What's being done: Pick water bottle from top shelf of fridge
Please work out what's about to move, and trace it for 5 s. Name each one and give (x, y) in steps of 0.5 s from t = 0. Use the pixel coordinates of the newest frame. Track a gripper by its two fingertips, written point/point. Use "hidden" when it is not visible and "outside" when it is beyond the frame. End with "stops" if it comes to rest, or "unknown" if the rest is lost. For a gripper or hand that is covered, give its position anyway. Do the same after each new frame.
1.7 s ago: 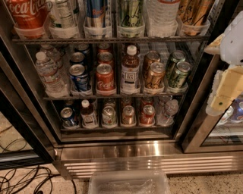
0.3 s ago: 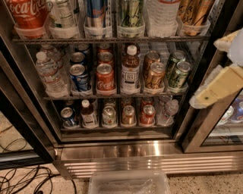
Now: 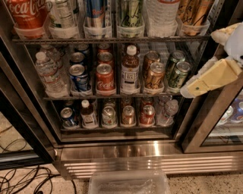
robot gripper: (183, 93)/(212, 35) (171, 78)/(208, 26) (161, 65)/(208, 21) (152, 53)/(210, 16) (143, 41)/(211, 11) (140, 41)/(208, 10) (129, 38)/(197, 8) (123, 29)/(183, 2) (126, 26)/(184, 1) (132, 27)/(189, 1) (136, 31)/(192, 6)

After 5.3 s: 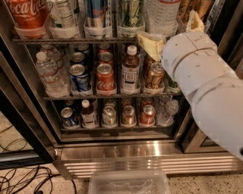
robot gripper: (138, 34)/(193, 11) (137, 32)/(188, 11) (136, 30)/(184, 10) (136, 26)/(181, 8) (138, 18)/(182, 4) (141, 13)/(184, 1) (144, 9)/(186, 0) (147, 9)/(186, 0) (148, 9)/(185, 0) (150, 9)/(181, 0) (150, 9)/(178, 0)

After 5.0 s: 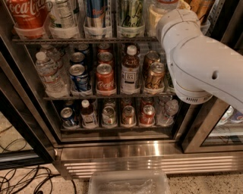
clear plastic water bottle: (163, 11) (164, 9) (166, 3) (170, 5) (174, 16) (195, 36) (210, 34) (211, 34) (196, 39) (172, 50) (160, 58)
robot gripper: (150, 9)/(178, 0) (151, 7)/(179, 0) (153, 0)/(181, 0) (154, 5)/(182, 3) (155, 20)/(183, 11) (171, 49)/(198, 40) (187, 50)/(210, 41) (187, 50)/(209, 40) (174, 58)/(193, 47) (153, 71)/(170, 58) (144, 77)/(158, 64)

